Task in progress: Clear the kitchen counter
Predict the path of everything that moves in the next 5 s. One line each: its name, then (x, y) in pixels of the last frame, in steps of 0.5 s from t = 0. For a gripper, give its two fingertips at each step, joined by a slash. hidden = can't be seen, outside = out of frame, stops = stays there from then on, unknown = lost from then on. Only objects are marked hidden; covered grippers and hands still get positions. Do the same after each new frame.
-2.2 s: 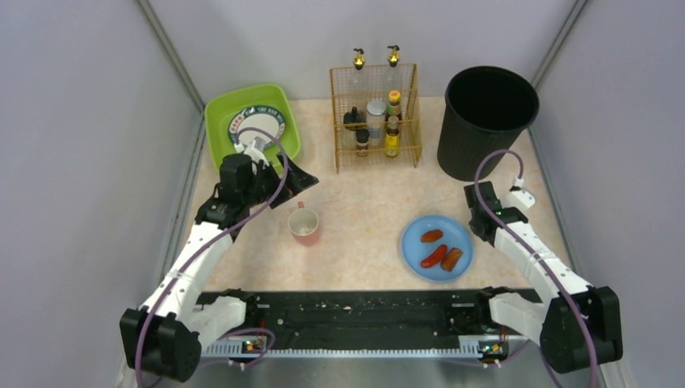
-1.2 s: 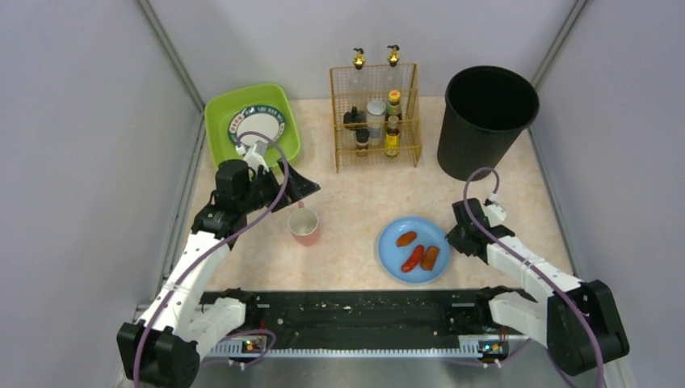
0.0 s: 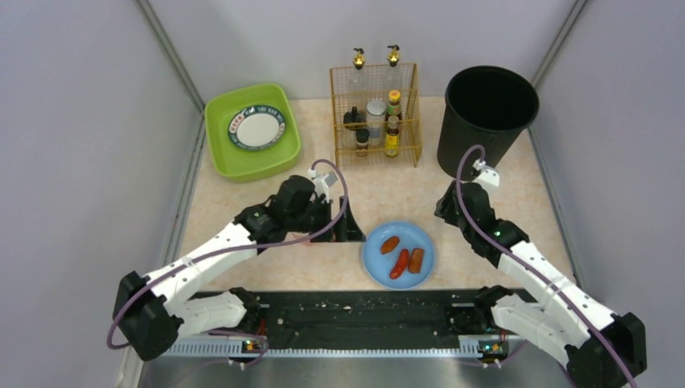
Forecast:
blue plate: (398, 255) (398, 255) (398, 255) (400, 256) (395, 257) (389, 239) (395, 182) (410, 129) (421, 98) (406, 94) (385, 116)
orange-brown food nugget: (390, 244) (390, 244) (390, 244) (391, 245) (387, 246) (380, 227) (381, 182) (393, 143) (408, 118) (394, 115) (372, 136)
red sausage: (400, 264) (400, 264) (400, 264) (402, 264) (397, 266) (390, 248) (395, 197) (409, 150) (421, 118) (406, 113) (385, 135)
thick brown sausage: (416, 260) (416, 260) (416, 260) (417, 261) (412, 263) (407, 245) (412, 195) (426, 149) (438, 115) (423, 110) (401, 134)
robot's left gripper: (341, 239)/(365, 238) (346, 254)/(372, 254) (358, 255)/(376, 253) (369, 255)/(369, 255) (366, 255)/(366, 255) (354, 243)/(354, 243) (361, 182)/(361, 182) (377, 120)/(377, 120) (390, 107)/(390, 107) (377, 106)/(377, 106) (352, 126)/(352, 126)
robot's right gripper: (440, 202)/(454, 208) (438, 201)/(452, 205) (436, 205)/(450, 209) (435, 204)/(449, 208) (436, 203)/(451, 207) (446, 187)/(462, 191) (454, 183)/(472, 188) (439, 213)/(455, 217) (424, 227)/(437, 230) (448, 155)/(465, 158) (465, 100)/(489, 100)

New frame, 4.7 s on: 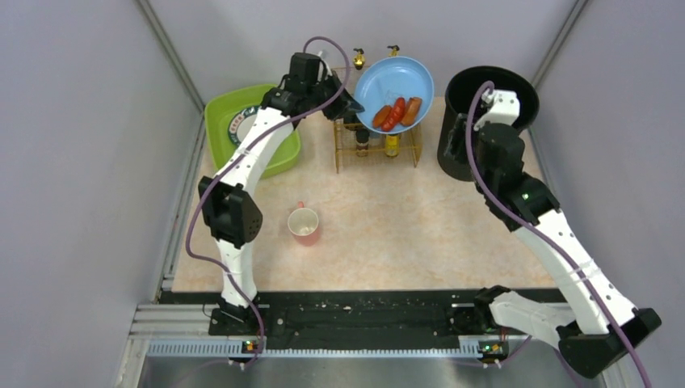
blue plate: (394, 95) (378, 134) (365, 168) (359, 186) (358, 188) (354, 184) (349, 183) (347, 173) (353, 151) (372, 122) (402, 121)
black trash bin: (487, 121) (487, 121) (487, 121) (488, 122) (491, 131) (466, 157) (454, 177) stops
orange-brown food nugget: (382, 117) (363, 153) (348, 185) (340, 202) (340, 204) (336, 201) (333, 200) (330, 190) (336, 170) (354, 142) (383, 140)
red sausage: (395, 115) (376, 154) (361, 188) (353, 205) (353, 208) (349, 205) (345, 204) (343, 194) (349, 173) (367, 145) (397, 144)
thick brown sausage: (411, 111) (393, 154) (378, 190) (370, 208) (370, 211) (366, 208) (363, 206) (361, 197) (367, 175) (386, 146) (416, 147)
robot's left gripper: (363, 109)/(363, 109) (344, 140)/(344, 140) (330, 173)/(330, 173) (324, 187)/(324, 187) (324, 189)/(324, 189) (319, 185)/(319, 185) (314, 184)/(314, 184) (310, 178)/(310, 178) (315, 153)/(315, 152) (335, 126)/(335, 126) (365, 123)/(365, 123)
robot's right gripper: (453, 132)/(475, 134) (457, 89)/(482, 84) (442, 100)/(462, 95) (445, 110)/(455, 107) (454, 114)/(455, 114) (433, 143)/(435, 142) (413, 185)/(414, 185) (406, 191)/(417, 182) (421, 181)/(440, 167) (422, 203)/(434, 192) (408, 257)/(414, 250)

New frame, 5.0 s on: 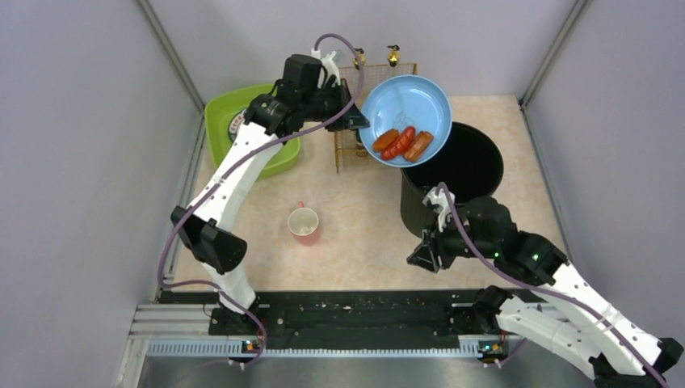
blue plate: (405, 121) (432, 121) (447, 129) (456, 135) (458, 139) (459, 133) (455, 124) (440, 97) (363, 61) (283, 86) (265, 102)
orange-brown food nugget: (385, 140) (413, 139) (428, 145) (436, 149) (438, 152) hidden hidden hidden hidden hidden hidden
red sausage: (399, 144) (426, 143) (441, 152) (449, 158) (450, 161) hidden hidden hidden hidden hidden hidden
thick brown sausage: (418, 147) (444, 146) (456, 157) (463, 163) (464, 166) hidden hidden hidden hidden hidden hidden
robot's left gripper: (367, 123)/(367, 123) (395, 122)/(395, 122) (417, 118)/(417, 118) (416, 126)/(416, 126) (418, 127)/(418, 127) (418, 122)/(419, 122) (414, 116)/(414, 116) (391, 91)/(391, 91) (321, 65)/(321, 65) (249, 101)/(249, 101) (229, 142)/(229, 142)
robot's right gripper: (408, 259)/(414, 251) (406, 268)/(410, 261) (407, 270)/(411, 261) (408, 270)/(412, 261) (409, 270)/(413, 261) (409, 269)/(414, 260) (414, 266)/(419, 254) (425, 252)/(431, 237) (416, 239)/(423, 224) (400, 233)/(406, 218) (397, 236)/(402, 221)

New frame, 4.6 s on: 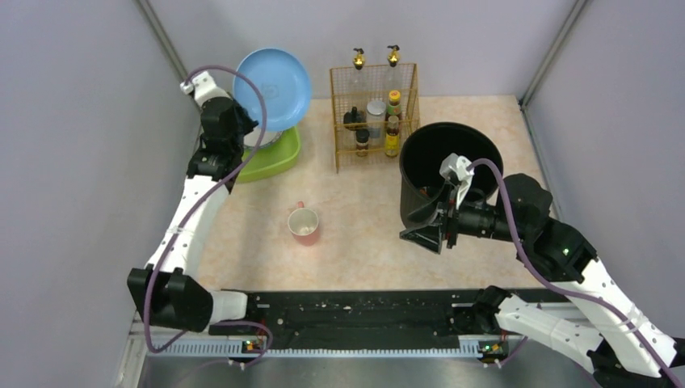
blue plate: (272, 90) (264, 103) (256, 117) (253, 116) (254, 118) (257, 124) stops
robot's left gripper: (243, 110)/(243, 110) (230, 146)/(230, 146) (241, 145)/(241, 145) (240, 138)/(240, 138) (239, 139)/(240, 135) (236, 145)/(246, 121) (235, 152)/(245, 127) (247, 156)/(262, 133) (265, 183)/(285, 170) (278, 202)/(297, 192) (281, 204)/(299, 194)
robot's right gripper: (400, 232)/(405, 218) (397, 236)/(402, 221) (395, 239)/(400, 225) (395, 238)/(401, 223) (397, 237)/(403, 222) (398, 237)/(405, 220) (398, 218)/(409, 202) (403, 207)/(419, 195) (404, 224)/(419, 213) (395, 244)/(408, 235) (395, 232)/(412, 225)

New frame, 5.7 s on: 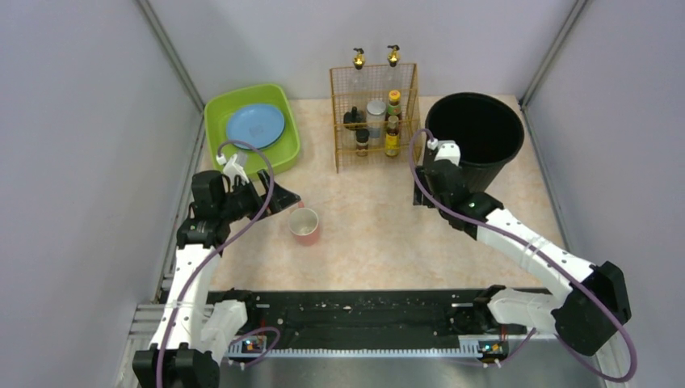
black trash bin: (472, 148) (481, 133) (487, 122) (489, 125) stops
pink mug: (304, 225) (304, 225) (304, 225) (304, 225) (304, 225) (304, 225) (304, 225) (305, 222) (302, 190) (286, 146) (267, 134)
robot's left gripper: (280, 205)/(299, 197) (279, 206)/(298, 198) (278, 206)/(298, 198) (276, 209)/(296, 199) (272, 222)/(296, 211) (276, 226)/(299, 219) (285, 224)/(301, 220) (293, 222)/(294, 222) (288, 194)/(289, 194) (274, 142)/(275, 142) (251, 144)/(252, 143)
robot's right gripper: (419, 189)/(441, 189) (434, 170)/(456, 173) (440, 156)/(461, 160) (393, 187)/(412, 184) (356, 198)/(374, 190) (364, 213)/(381, 205) (369, 215)/(387, 207) (372, 215)/(389, 208) (375, 213)/(393, 205) (379, 214)/(396, 206) (378, 221)/(395, 212)

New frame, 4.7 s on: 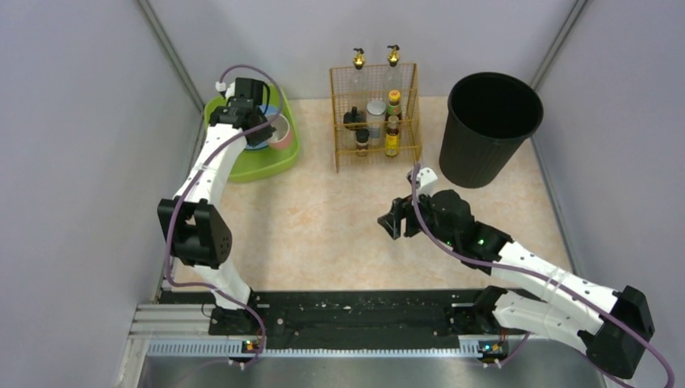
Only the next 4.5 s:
pink mug: (277, 131) (259, 136) (247, 145) (242, 150) (243, 153) (243, 155) (243, 155) (243, 155) hidden (243, 155)
robot's left gripper: (263, 138)/(264, 137) (248, 146)/(249, 145) (233, 155)/(234, 154) (235, 164)/(236, 164) (233, 164)/(236, 158) (233, 165)/(237, 156) (242, 171)/(255, 151) (257, 166)/(279, 146) (272, 181)/(297, 171) (289, 195)/(314, 201)
robot's right gripper: (379, 219)/(396, 210) (377, 221)/(394, 212) (374, 223)/(391, 215) (374, 224)/(390, 215) (375, 223)/(391, 214) (375, 223)/(392, 214) (379, 220)/(396, 211) (387, 214)/(406, 204) (403, 204)/(435, 194) (432, 195)/(469, 196)

